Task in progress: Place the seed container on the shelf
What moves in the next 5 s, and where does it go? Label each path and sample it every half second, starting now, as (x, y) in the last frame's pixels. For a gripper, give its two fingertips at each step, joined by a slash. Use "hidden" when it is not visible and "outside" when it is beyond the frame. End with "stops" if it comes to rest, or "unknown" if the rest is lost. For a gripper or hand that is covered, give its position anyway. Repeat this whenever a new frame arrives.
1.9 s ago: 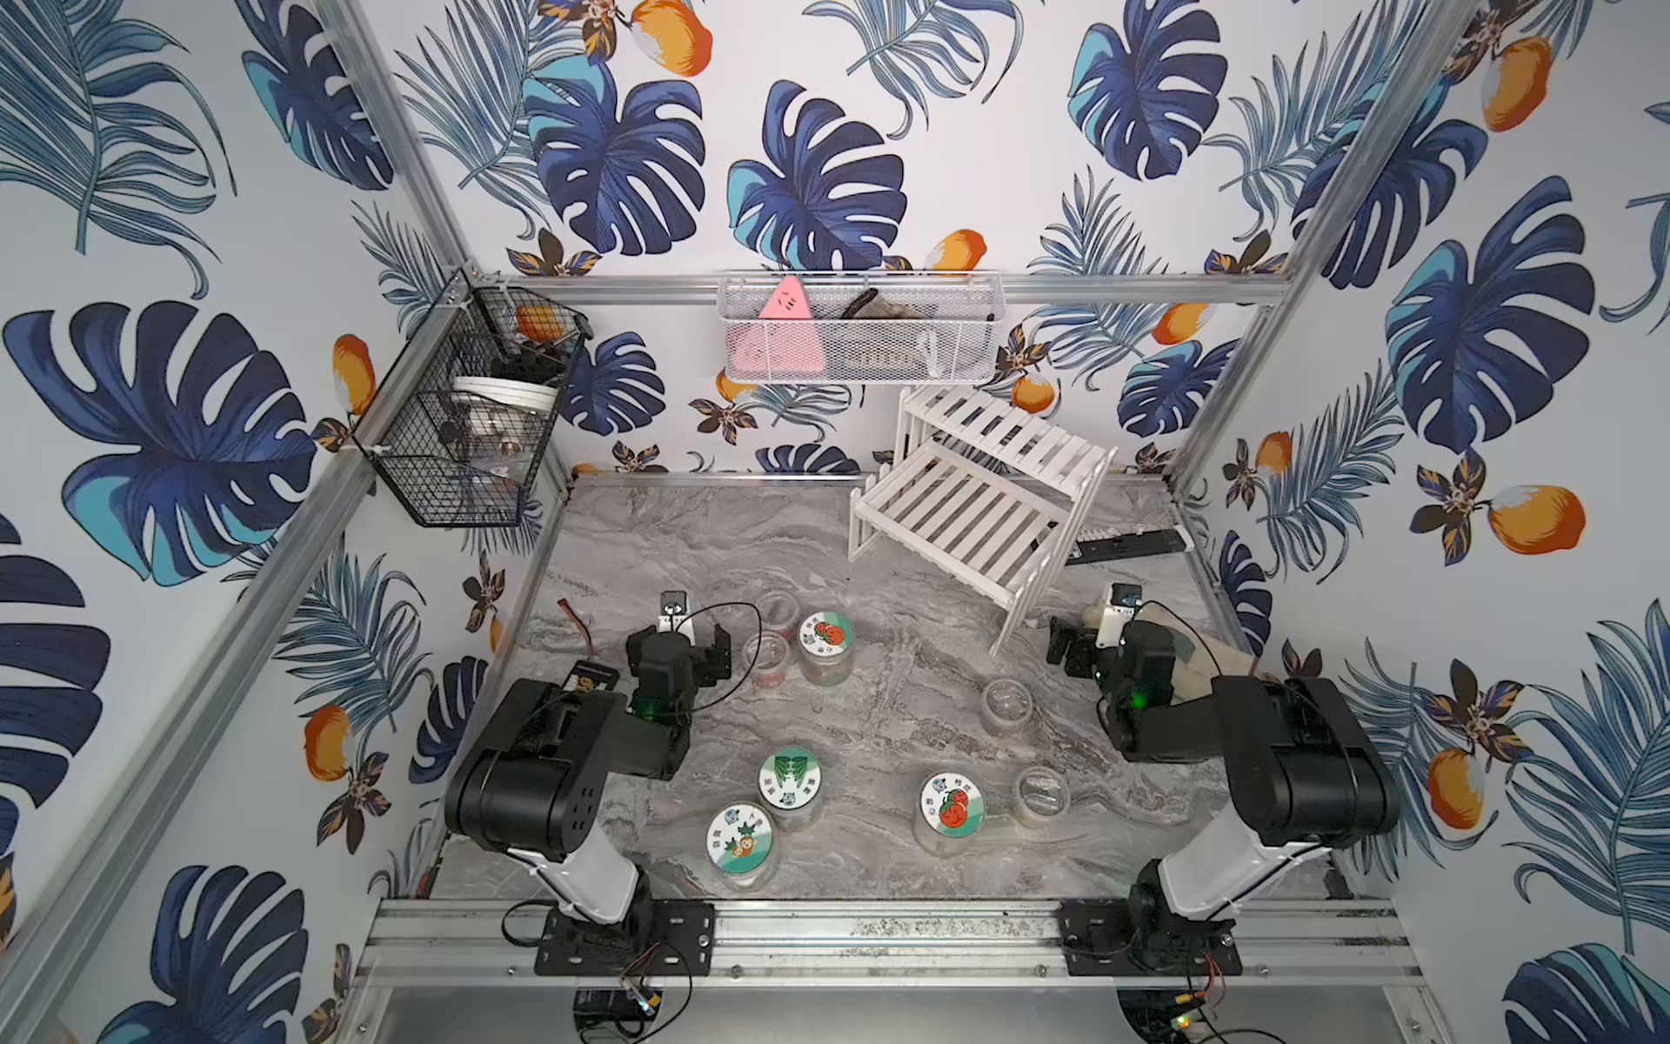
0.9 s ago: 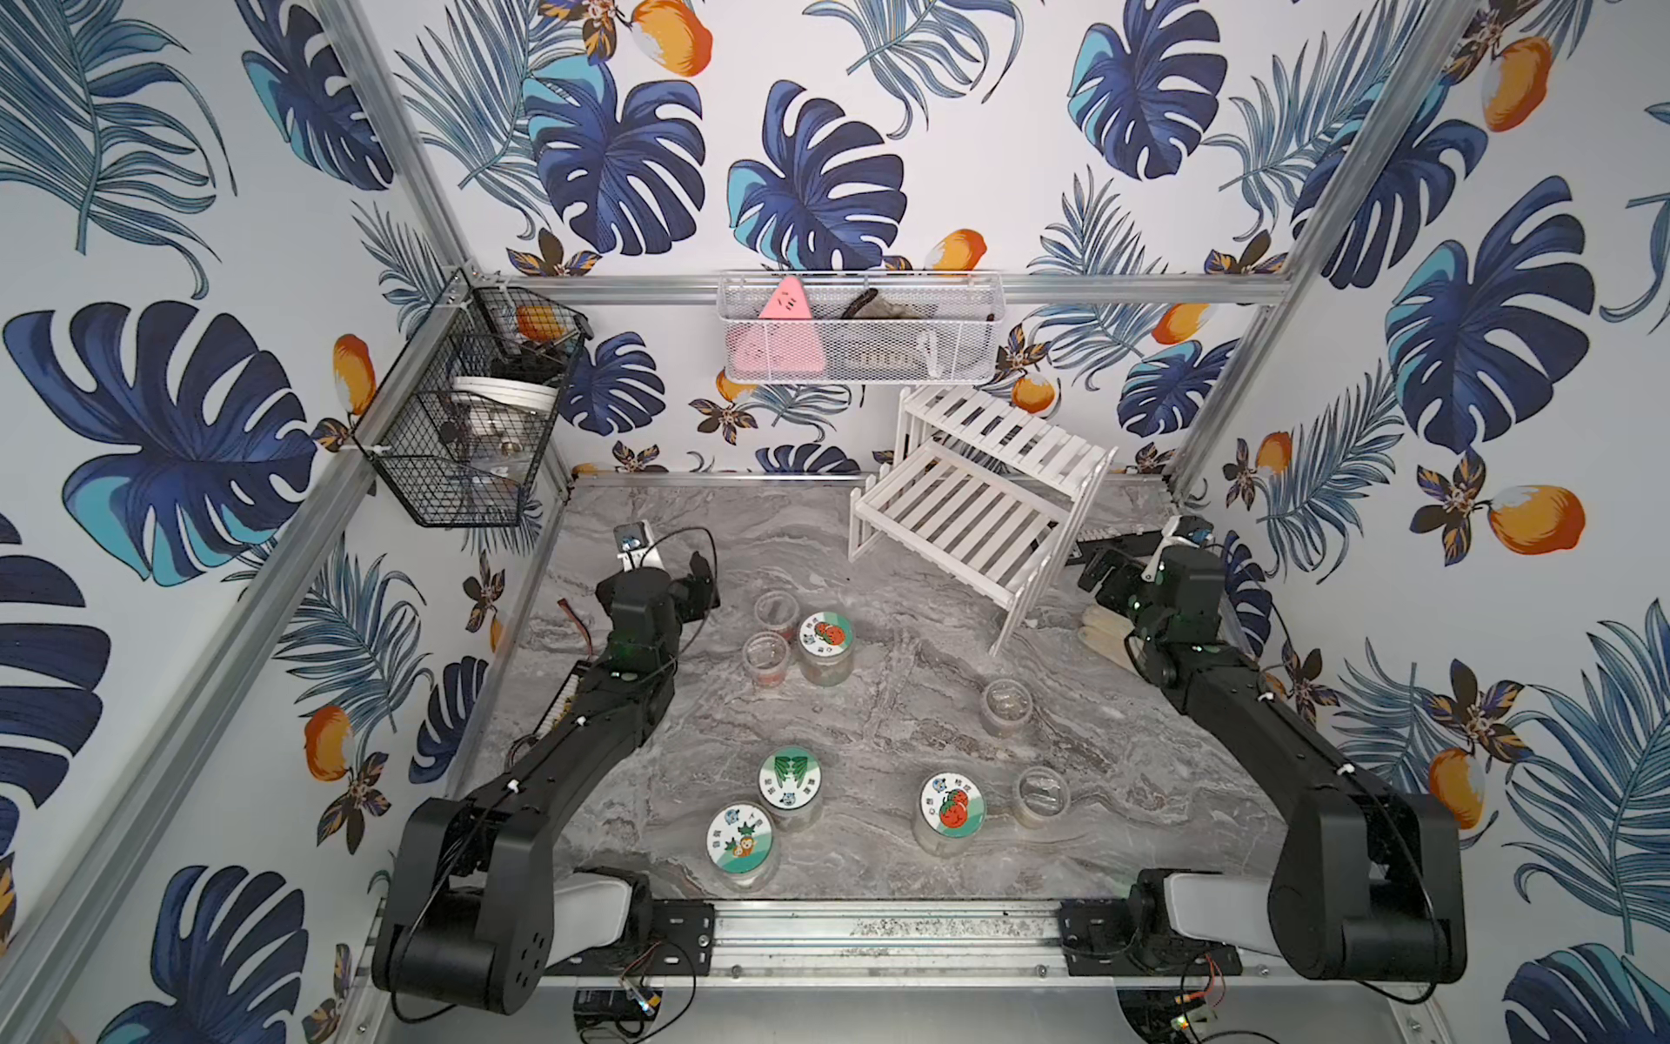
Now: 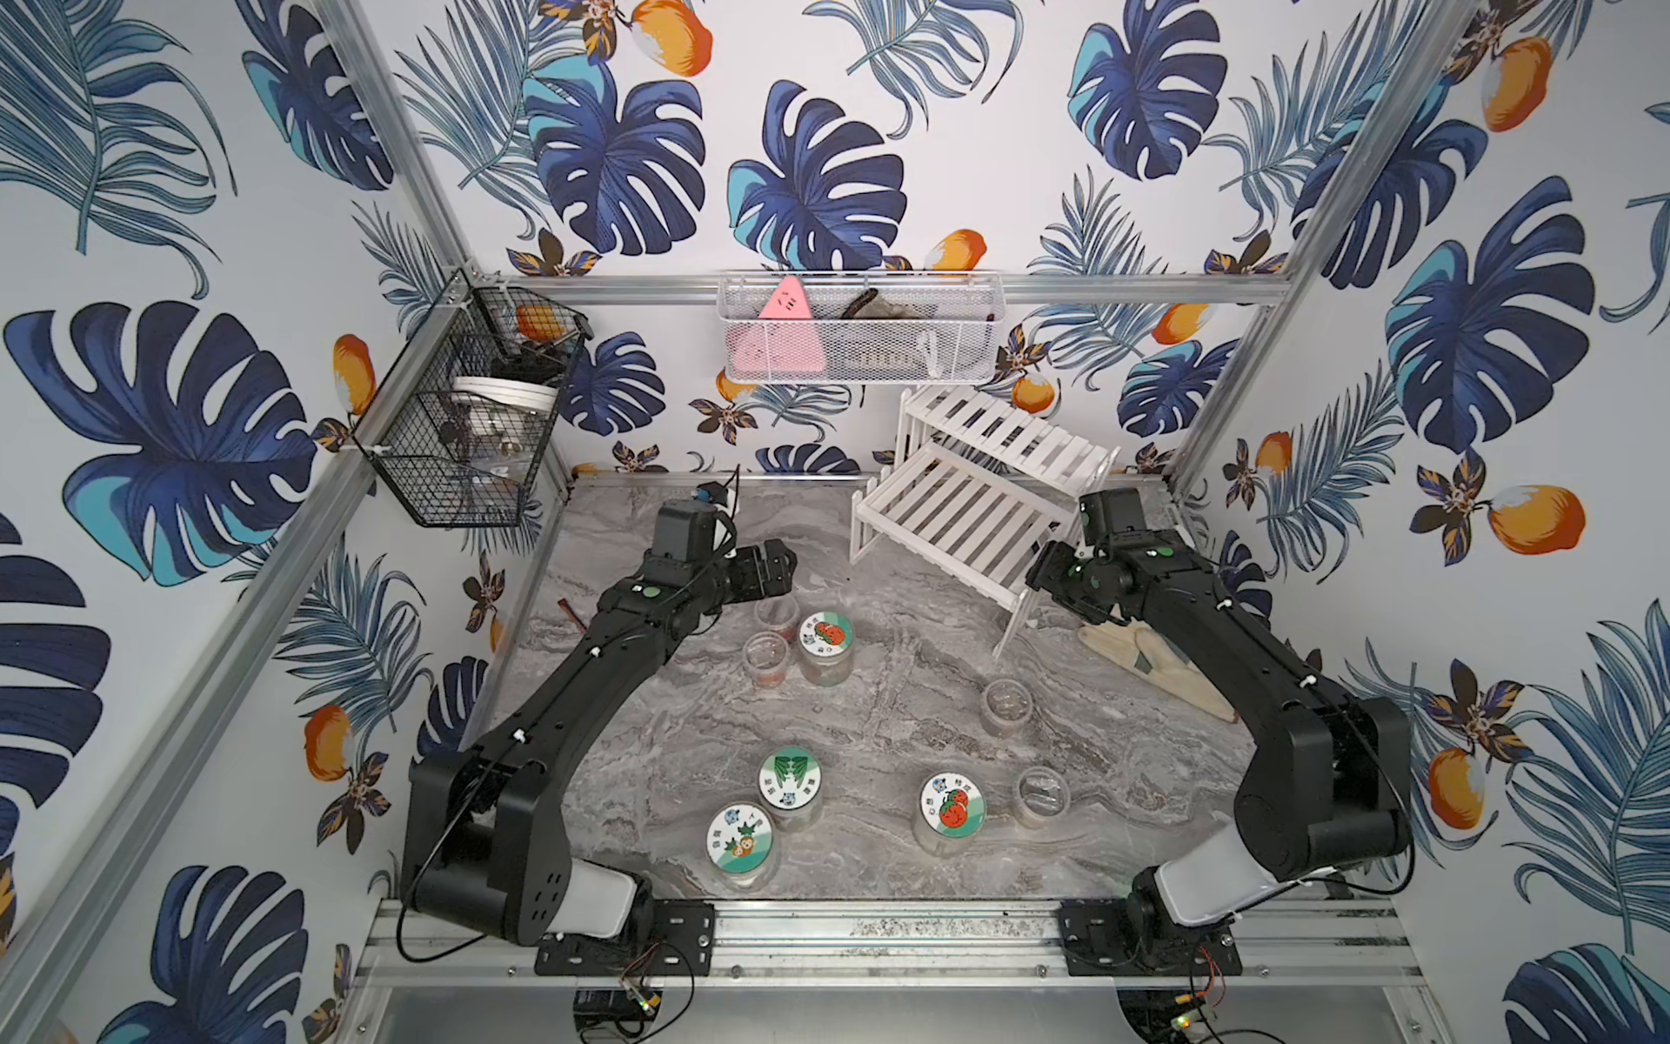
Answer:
white slatted shelf: (978, 504) (1018, 517) (1018, 521) (997, 536) (966, 545) (935, 544) (919, 542) stops
jar with tomato-picture lid: (825, 645) (825, 645) (825, 645) (825, 645) (811, 649) (787, 655) (770, 660) stops
small clear seed cup: (765, 658) (765, 658) (765, 658) (765, 658) (752, 660) (732, 665) (718, 668) (718, 668) (718, 668) hidden (718, 668)
robot's left gripper: (738, 568)/(796, 559) (843, 536)/(899, 543) (889, 519)/(939, 530) (881, 571)/(922, 583) (849, 614)/(894, 628) (813, 616)/(865, 629) (824, 613)/(875, 623) (810, 606)/(870, 616) (800, 614)/(861, 624) (763, 603)/(825, 609) (855, 700)/(912, 734)
robot's right gripper: (1031, 575)/(1069, 597) (1088, 589)/(1128, 613) (1071, 565)/(1103, 599) (1052, 565)/(1084, 594) (1026, 567)/(1049, 594) (984, 552)/(1004, 578) (1002, 555)/(1026, 582) (999, 563)/(1019, 589) (1018, 573)/(1043, 599) (1040, 628)/(1079, 652) (1030, 729)/(1076, 754)

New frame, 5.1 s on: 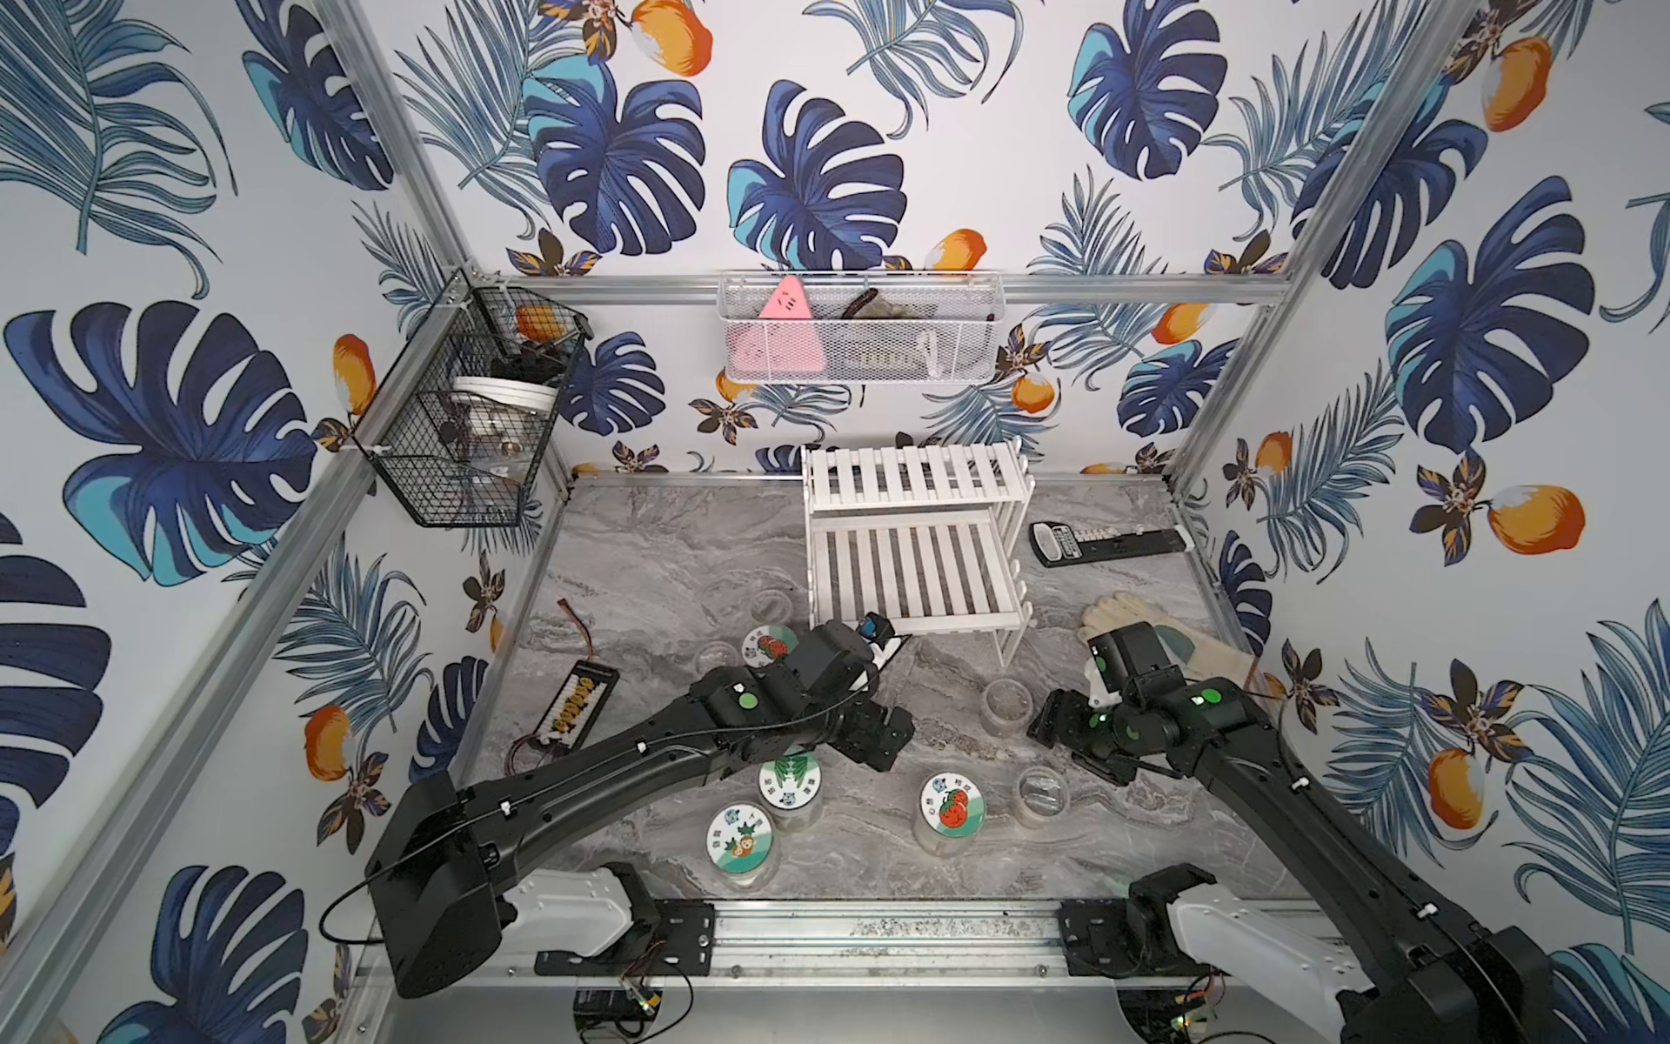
small clear seed cup: (767, 608) (767, 608) (767, 608) (767, 608) hidden hidden (668, 637) hidden hidden hidden hidden
robot's left gripper: (854, 701)/(913, 735) (710, 616)/(784, 615) (712, 592)/(774, 582) (737, 600)/(795, 591) (716, 621)/(772, 616) (641, 646)/(701, 631) (695, 615)/(762, 606) (806, 612)/(862, 605) (804, 630)/(859, 627) (786, 622)/(849, 621) (859, 679)/(917, 707)
robot's right gripper: (1028, 733)/(1074, 758) (1015, 690)/(1059, 711) (1012, 672)/(1055, 688) (1007, 677)/(1050, 693) (1007, 675)/(1052, 692) (1010, 699)/(1061, 717) (1029, 640)/(1075, 665) (994, 574)/(1020, 599) (988, 607)/(1019, 628) (1025, 645)/(1075, 668) (997, 703)/(1050, 711)

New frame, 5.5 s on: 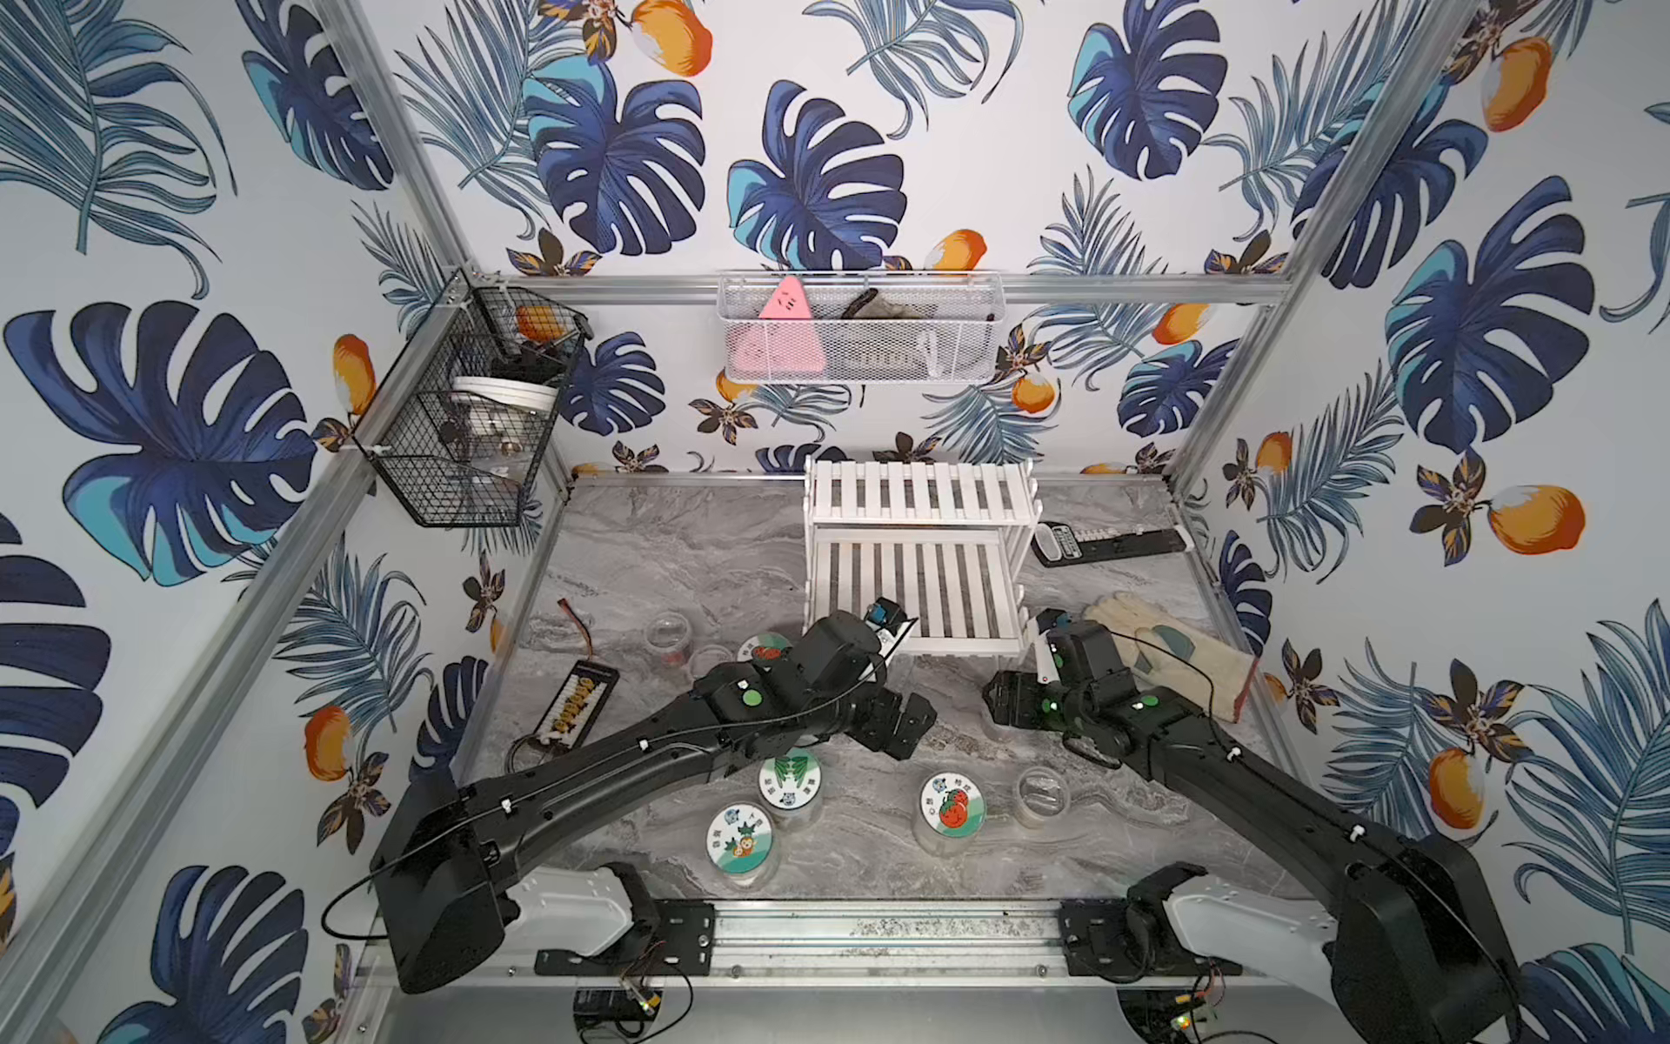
clear container with red seeds: (1007, 713) (1007, 715) (1007, 715) (1005, 715) (1008, 712) (1011, 674) (1014, 598) (1017, 521) (1016, 477) stops
robot's left gripper: (874, 686)/(935, 720) (877, 683)/(937, 718) (884, 686)/(944, 723) (883, 685)/(943, 721) (881, 683)/(941, 719) (880, 672)/(942, 708) (885, 635)/(951, 669) (904, 593)/(974, 624) (908, 565)/(981, 589) (902, 557)/(975, 577) (905, 557)/(977, 575)
robot's right gripper: (984, 695)/(1034, 700) (987, 709)/(1035, 716) (984, 714)/(1032, 717) (979, 715)/(1025, 715) (986, 710)/(1028, 711) (988, 702)/(1028, 705) (995, 611)/(1039, 613) (991, 510)/(1041, 513) (1003, 467)/(1051, 477) (982, 457)/(1027, 467) (983, 454)/(1030, 465)

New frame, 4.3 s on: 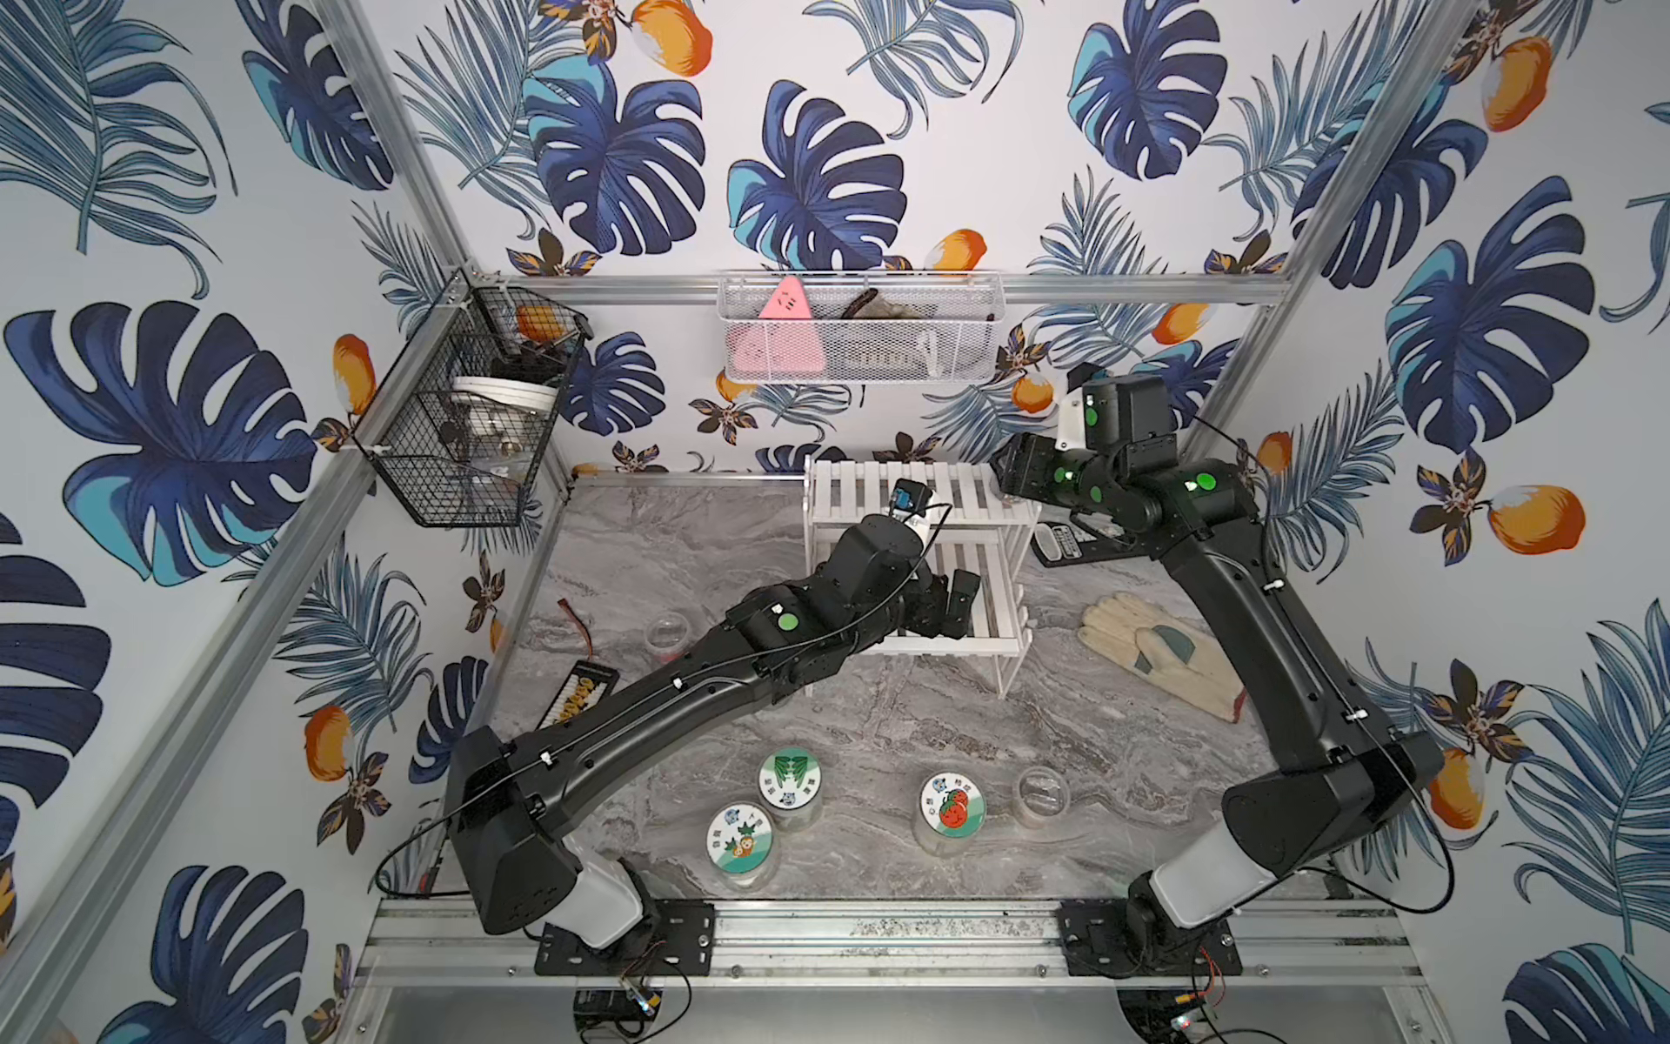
robot's left gripper: (905, 560)/(977, 581) (904, 558)/(976, 576) (907, 557)/(979, 575) (907, 555)/(978, 573) (907, 557)/(978, 574) (904, 554)/(974, 571) (900, 556)/(971, 575) (876, 560)/(946, 583) (924, 679)/(983, 721) (906, 696)/(965, 741) (912, 681)/(973, 724)
robot's right gripper: (992, 460)/(1039, 470) (979, 455)/(1025, 465) (985, 454)/(1034, 467) (988, 452)/(1036, 465) (988, 455)/(1038, 469) (986, 454)/(1035, 467) (994, 451)/(1051, 467) (1034, 543)/(1096, 558) (1047, 692)/(1107, 722) (1035, 762)/(1098, 796) (1030, 764)/(1098, 797)

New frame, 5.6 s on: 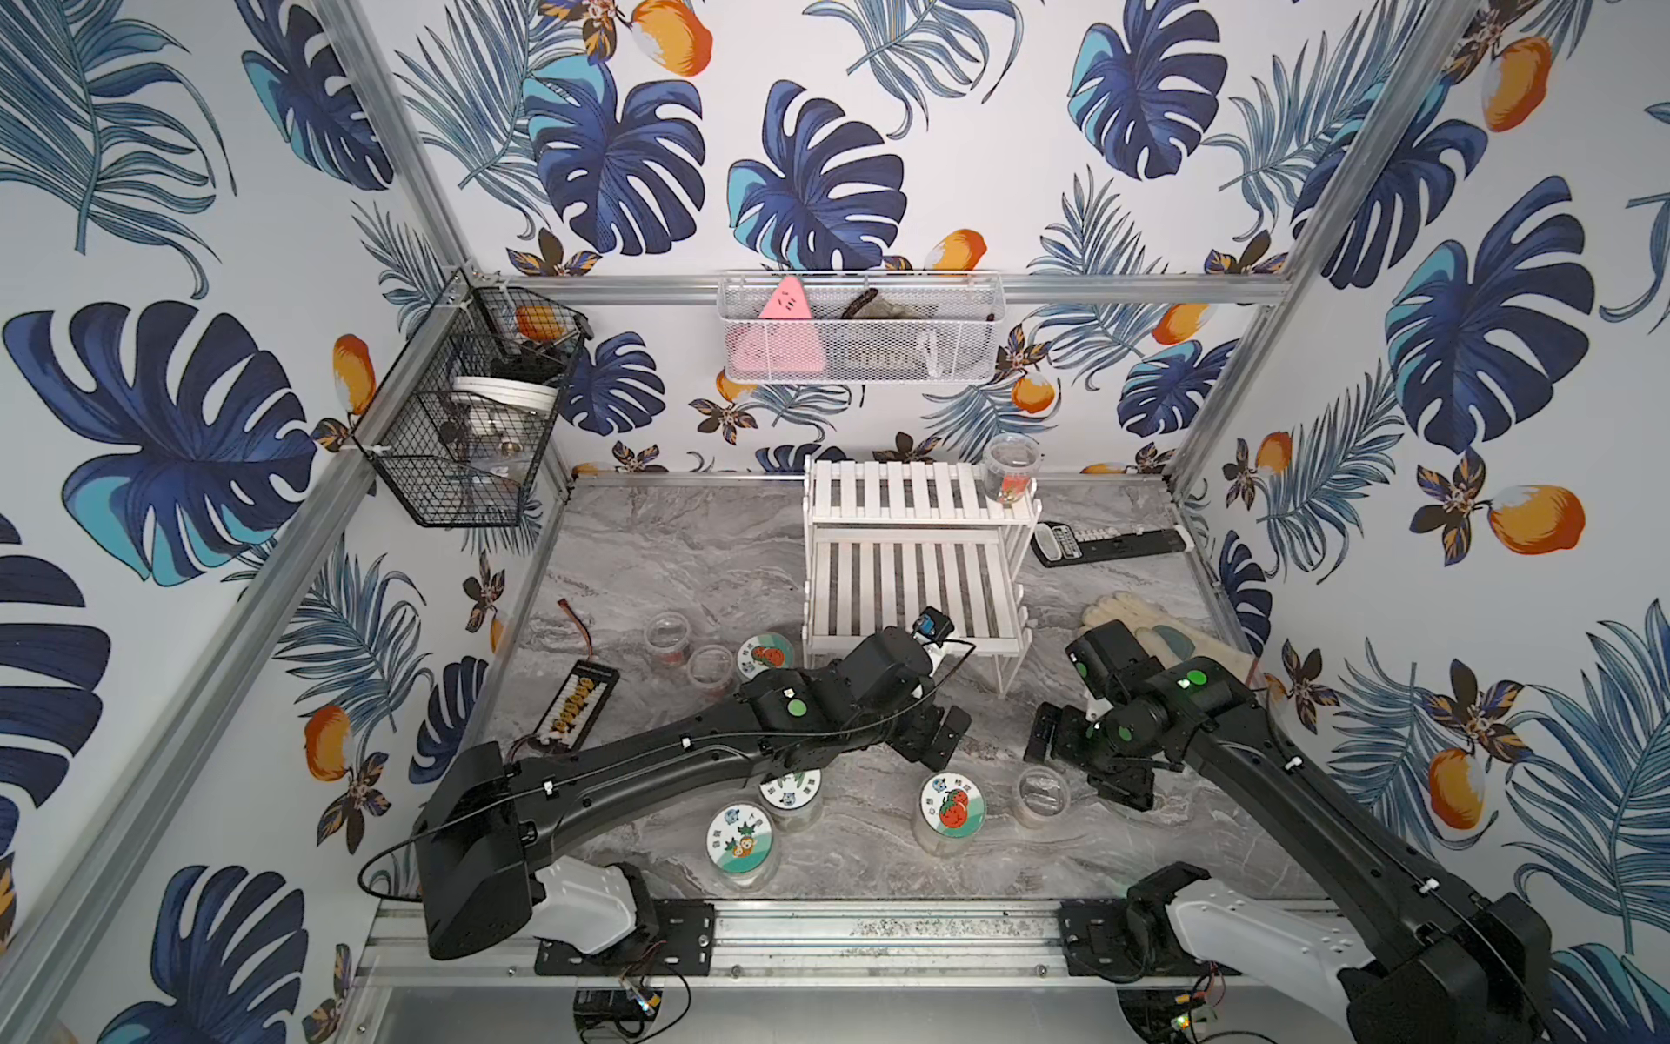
clear container with yellow seeds: (1041, 793) (1041, 793) (1041, 793) (1033, 790) (1023, 786) (1021, 786) (1020, 784) (1006, 752) (1002, 744) stops
robot's right gripper: (1026, 758)/(1098, 792) (1026, 770)/(1096, 802) (1012, 779)/(1074, 808) (1009, 781)/(1066, 805) (987, 742)/(1043, 759) (996, 761)/(1063, 779) (997, 784)/(1057, 797) (983, 752)/(1037, 761) stops

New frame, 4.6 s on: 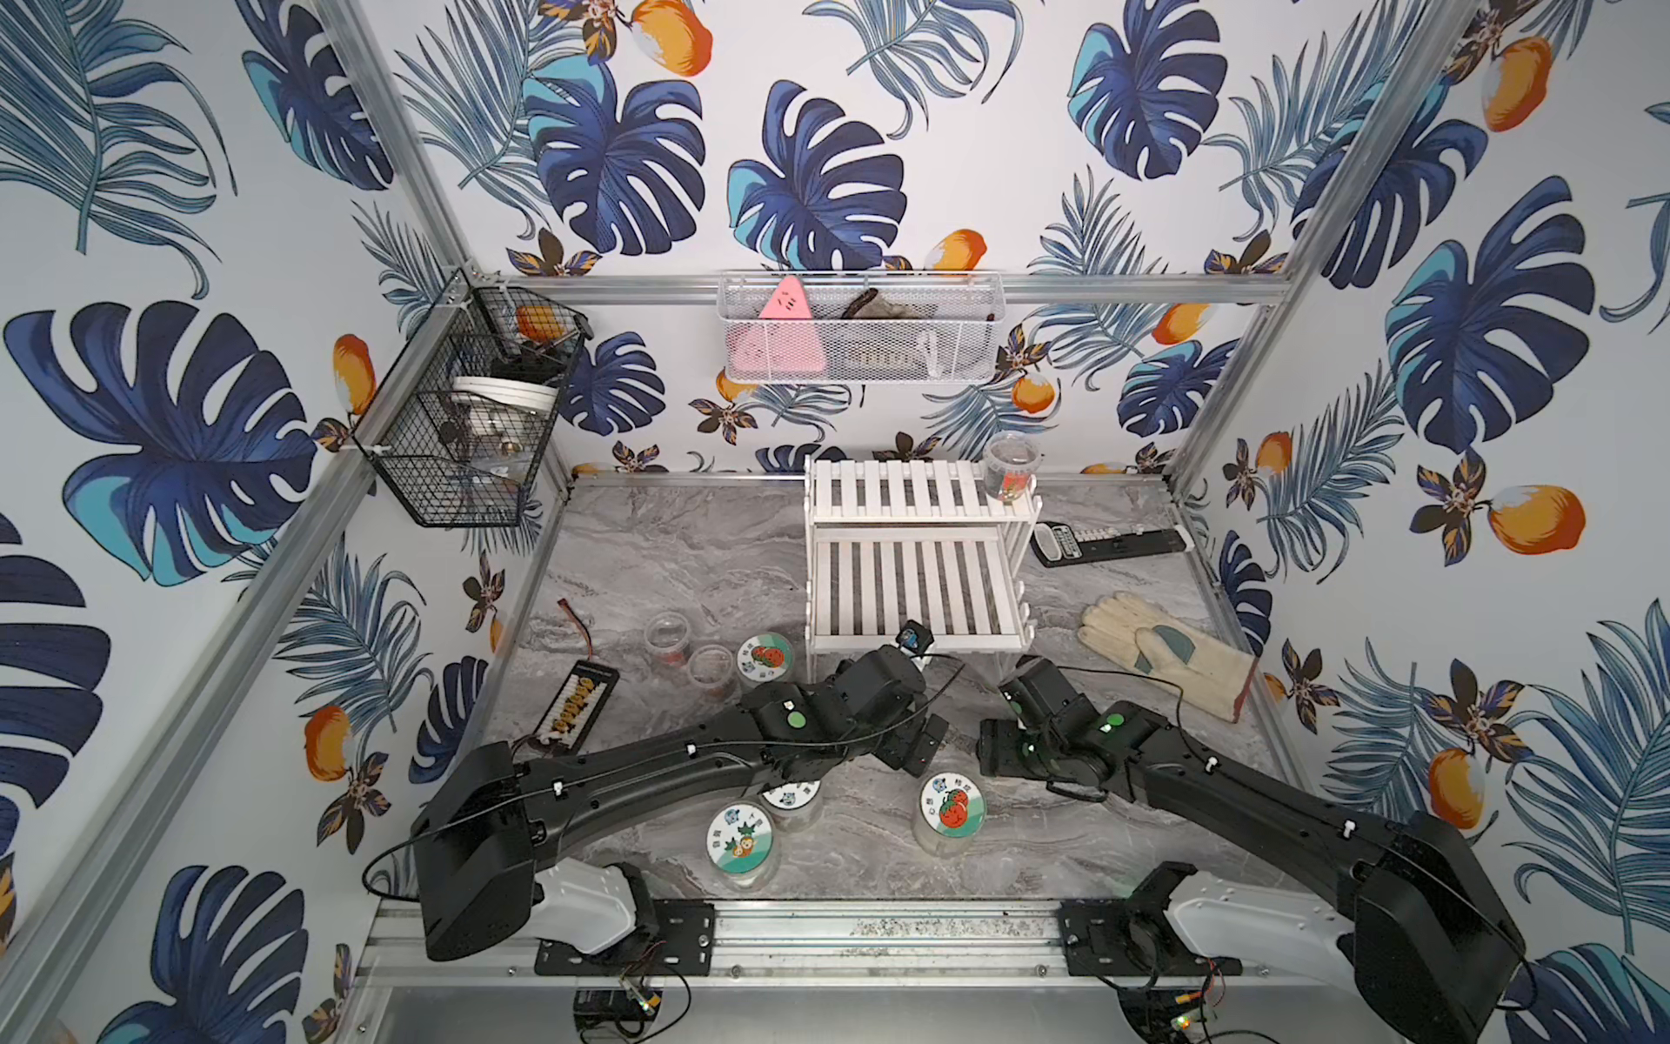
clear container with yellow seeds: (1002, 749) (1007, 735) (1012, 720) (991, 619) (950, 504) (933, 476) stops
robot's left gripper: (878, 688)/(940, 729) (880, 688)/(942, 729) (878, 683)/(941, 723) (856, 626)/(925, 661) (831, 566)/(901, 591) (807, 530)/(878, 556) (805, 521)/(875, 547) (832, 500)/(899, 532) (881, 472)/(938, 514) (882, 463)/(929, 501) (900, 462)/(944, 498)
robot's right gripper: (978, 751)/(1032, 755) (983, 747)/(1032, 751) (990, 716)/(1041, 721) (968, 611)/(1022, 612) (928, 500)/(982, 498) (909, 475)/(962, 471) (903, 477)/(958, 473) (906, 462)/(970, 458) (991, 477)/(1053, 488) (979, 528)/(1027, 545) (971, 545)/(1016, 565)

